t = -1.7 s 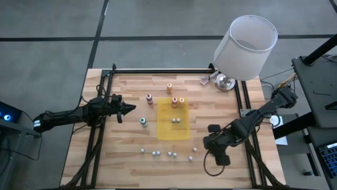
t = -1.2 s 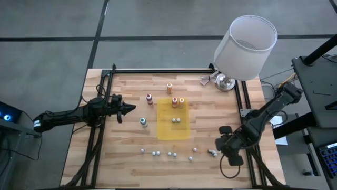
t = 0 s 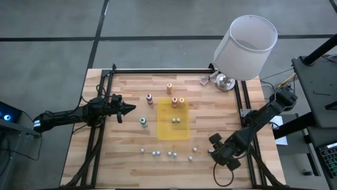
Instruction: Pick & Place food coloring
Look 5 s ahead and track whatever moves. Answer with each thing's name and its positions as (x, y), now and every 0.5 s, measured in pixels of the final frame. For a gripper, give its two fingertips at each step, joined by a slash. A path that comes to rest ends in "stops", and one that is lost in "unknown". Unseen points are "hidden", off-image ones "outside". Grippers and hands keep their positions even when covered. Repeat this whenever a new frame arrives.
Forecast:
robot's right gripper: (220, 159)/(216, 154) (218, 158)/(215, 153) (217, 159)/(214, 153) (216, 158)/(214, 154) (214, 157)/(214, 156) (204, 146)/(203, 144) (192, 128)/(192, 126) (188, 125)/(188, 123) (185, 121)/(184, 119) stops

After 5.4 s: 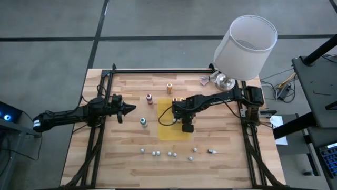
robot's right gripper: (183, 122)/(183, 120) (183, 122)/(183, 120) (183, 122)/(183, 120) (183, 123)/(183, 120) (183, 123)/(183, 119) (183, 122)/(183, 118) (184, 121)/(184, 116) (189, 122)/(189, 117) (192, 128)/(191, 122) (200, 142)/(197, 133) (203, 151)/(199, 142)

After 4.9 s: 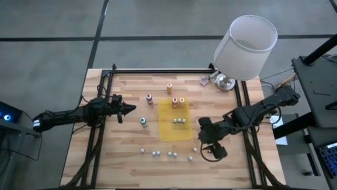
robot's right gripper: (203, 150)/(199, 140) (203, 155)/(200, 146) (198, 160)/(195, 151) (200, 157)/(197, 147) (200, 151)/(197, 142) (198, 150)/(196, 142) (195, 152)/(193, 144) (195, 153)/(194, 145) (195, 153)/(194, 145) (195, 152)/(194, 149) (195, 152)/(194, 150)

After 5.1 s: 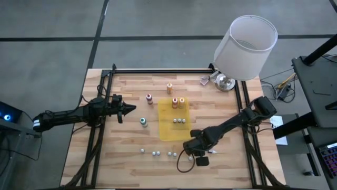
robot's right gripper: (195, 153)/(194, 151) (195, 147)/(195, 145) (190, 140)/(190, 138) (188, 132)/(188, 130) (186, 130)/(186, 129) (185, 130)/(185, 128) stops

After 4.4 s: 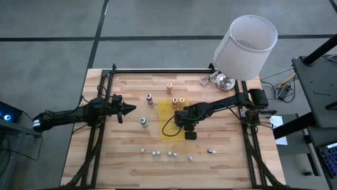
robot's right gripper: (185, 128)/(185, 126) (185, 129)/(185, 126) (185, 129)/(185, 126) (185, 130)/(184, 125) (184, 129)/(184, 124) (189, 132)/(188, 126) (198, 142)/(197, 136) (208, 147)/(207, 141) (205, 151)/(203, 145) (195, 158)/(193, 152) (191, 161)/(190, 155)

